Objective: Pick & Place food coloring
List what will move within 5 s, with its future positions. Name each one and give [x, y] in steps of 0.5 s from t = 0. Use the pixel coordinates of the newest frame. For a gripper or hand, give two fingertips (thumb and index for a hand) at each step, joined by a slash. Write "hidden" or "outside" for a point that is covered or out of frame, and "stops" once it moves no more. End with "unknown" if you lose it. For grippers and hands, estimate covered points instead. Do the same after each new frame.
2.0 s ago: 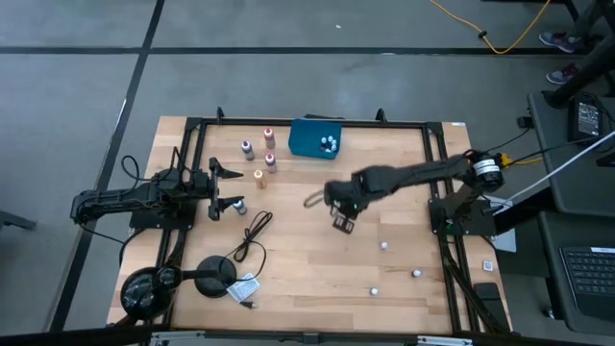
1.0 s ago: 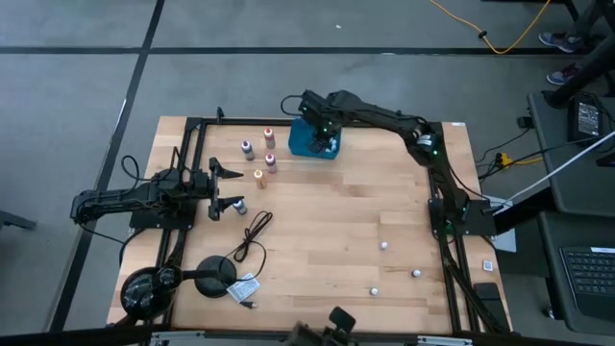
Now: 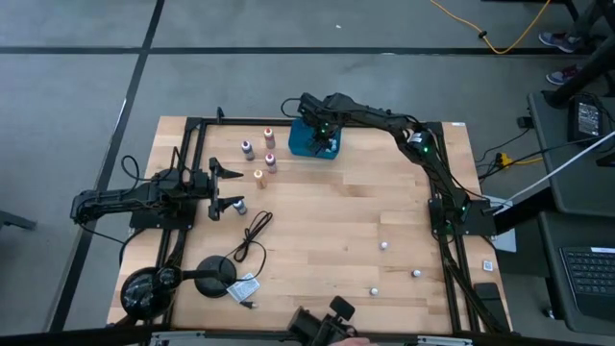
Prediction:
robot's right gripper: [322, 141]/[325, 138] [323, 143]/[326, 140] [324, 144]/[327, 141] [323, 144]/[328, 137] [318, 140]/[324, 132] [311, 173]/[319, 158] [334, 224]/[344, 206] [369, 240]/[383, 225] [377, 250]/[391, 237] [378, 251]/[389, 240] [382, 247]/[386, 243]

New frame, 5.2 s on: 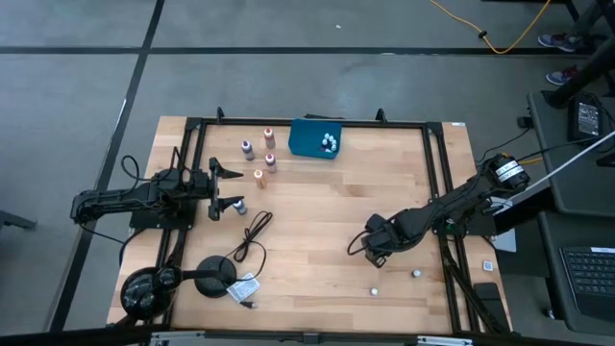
operator's hand: outside outside outside outside [327, 343]/[350, 331] [316, 340]/[347, 323] [313, 340]/[347, 321] [314, 341]/[348, 322] [321, 342]/[350, 322] outside outside
robot's right gripper: [382, 246]/[384, 243] [372, 234]/[374, 231] [351, 192]/[353, 189] [328, 150]/[331, 147] [322, 139]/[324, 136] [321, 137]/[323, 134] [320, 140]/[322, 137] [322, 143]/[326, 137] [319, 139]/[325, 130] [305, 149]/[311, 140] [318, 196]/[326, 178]

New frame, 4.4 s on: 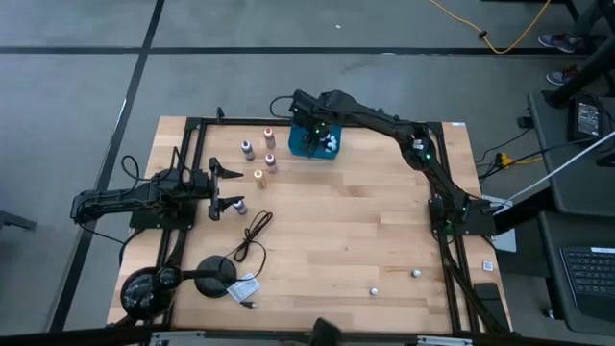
robot's right gripper: [309, 144]/[315, 135] [310, 187]/[318, 170] [355, 234]/[366, 217] [396, 261]/[410, 245] [406, 274]/[422, 262] [408, 278]/[424, 265] [410, 279]/[419, 271] [412, 274]/[415, 271] [396, 259]/[398, 254] [368, 218]/[370, 215] [341, 177]/[343, 173]

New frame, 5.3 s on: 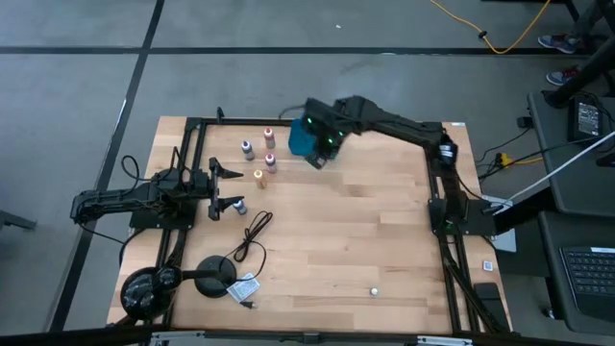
robot's right gripper: [321, 152]/[323, 149] [318, 140]/[321, 137] [318, 146]/[321, 143] [318, 145]/[320, 142] [317, 146]/[319, 143] [317, 147]/[321, 143] [317, 147]/[321, 142] [315, 142]/[320, 137] [313, 152]/[318, 143] [324, 211]/[330, 194] [361, 267]/[365, 248]

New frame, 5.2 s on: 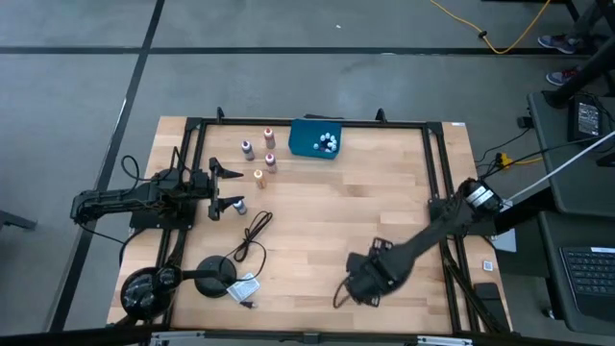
robot's right gripper: [367, 282]/[372, 263] [367, 294]/[374, 275] [370, 296]/[377, 277] [371, 294]/[377, 280] [369, 297]/[375, 285] [370, 297]/[375, 285] [372, 292]/[374, 288] [365, 281]/[367, 277] [343, 235]/[345, 231] [332, 175]/[334, 171] [326, 140]/[328, 137]

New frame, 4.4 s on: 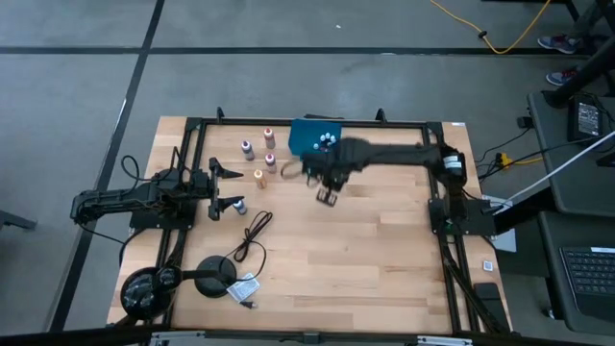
robot's right gripper: [333, 186]/[335, 182] [328, 145]/[331, 141] [325, 140]/[327, 137] [322, 144]/[325, 141] [323, 147]/[325, 144] [322, 149]/[325, 146] [322, 150]/[326, 145] [322, 142]/[326, 137] [319, 159]/[328, 147] [319, 184]/[326, 166] [347, 185]/[349, 173]

